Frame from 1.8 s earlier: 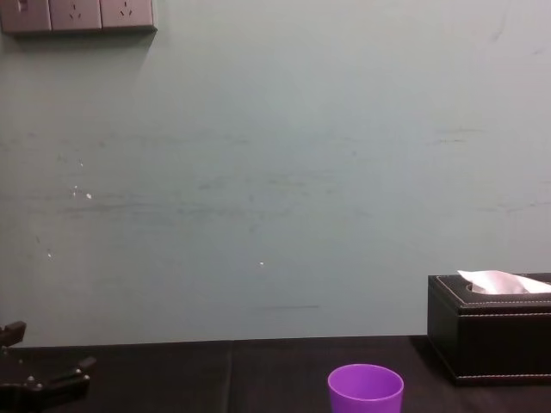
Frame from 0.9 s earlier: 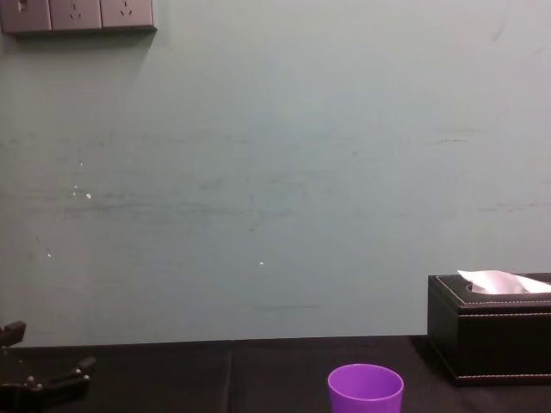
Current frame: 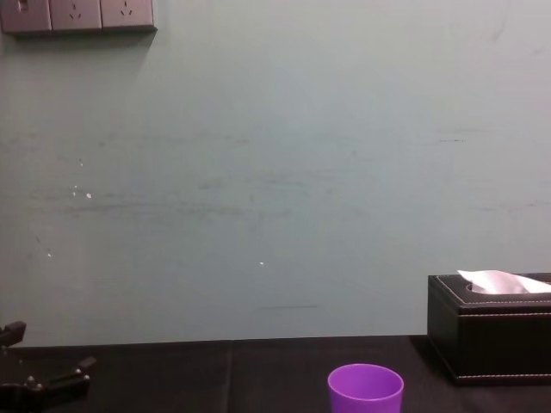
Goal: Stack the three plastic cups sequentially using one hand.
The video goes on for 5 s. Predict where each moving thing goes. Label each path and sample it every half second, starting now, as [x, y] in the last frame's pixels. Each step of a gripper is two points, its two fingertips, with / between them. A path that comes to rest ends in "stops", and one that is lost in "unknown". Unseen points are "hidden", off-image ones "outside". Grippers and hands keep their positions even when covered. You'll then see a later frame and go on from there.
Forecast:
blue plastic cup: hidden hidden hidden hidden [509, 343] [445, 316] [396, 316] [382, 318] [376, 323] [373, 331] [371, 340]
right gripper: outside outside outside outside [480, 331]/[519, 309] [414, 306]/[449, 286] [364, 308]/[396, 289] [351, 310]/[383, 291] [344, 315]/[376, 296] [342, 324]/[374, 305] [341, 333]/[372, 313]

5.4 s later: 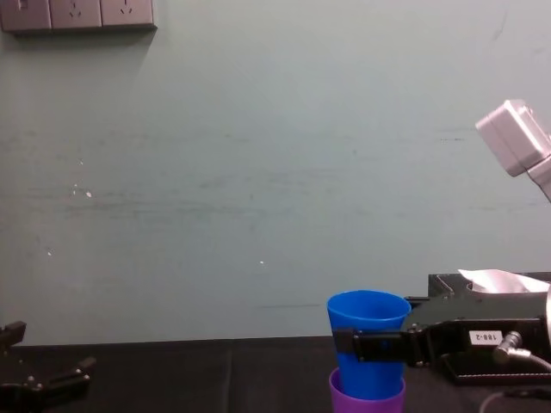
blue plastic cup: [369, 347] [371, 355] [368, 376] [363, 404] stops
right gripper: [339, 341]/[370, 320] [340, 349]/[371, 328] [340, 353]/[377, 326] [337, 355]/[384, 319] [347, 349]/[393, 313] [362, 339]/[406, 304] outside outside outside outside outside

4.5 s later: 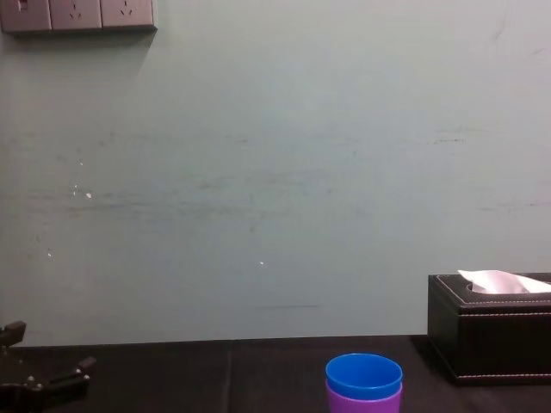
yellow-green plastic cup: hidden hidden hidden hidden hidden hidden hidden hidden [386, 385] [395, 320] [390, 293]
right gripper: outside outside outside outside outside outside outside outside [360, 387]/[391, 375] [371, 324]/[399, 298] [366, 293]/[393, 273]

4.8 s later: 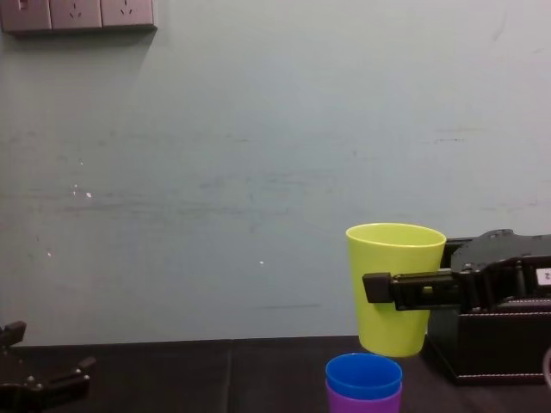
yellow-green plastic cup: [394, 287] [384, 301] [375, 314] [370, 324] [364, 335] [363, 342] [363, 365] [364, 393] stops
right gripper: [369, 287]/[397, 267] [360, 303]/[387, 282] [351, 317]/[378, 295] [346, 327]/[373, 305] [341, 338]/[368, 316] [339, 346]/[367, 322] [337, 352]/[372, 322] [343, 344]/[389, 308] [393, 306]/[439, 279] [491, 331]/[539, 302] [517, 367]/[549, 335]

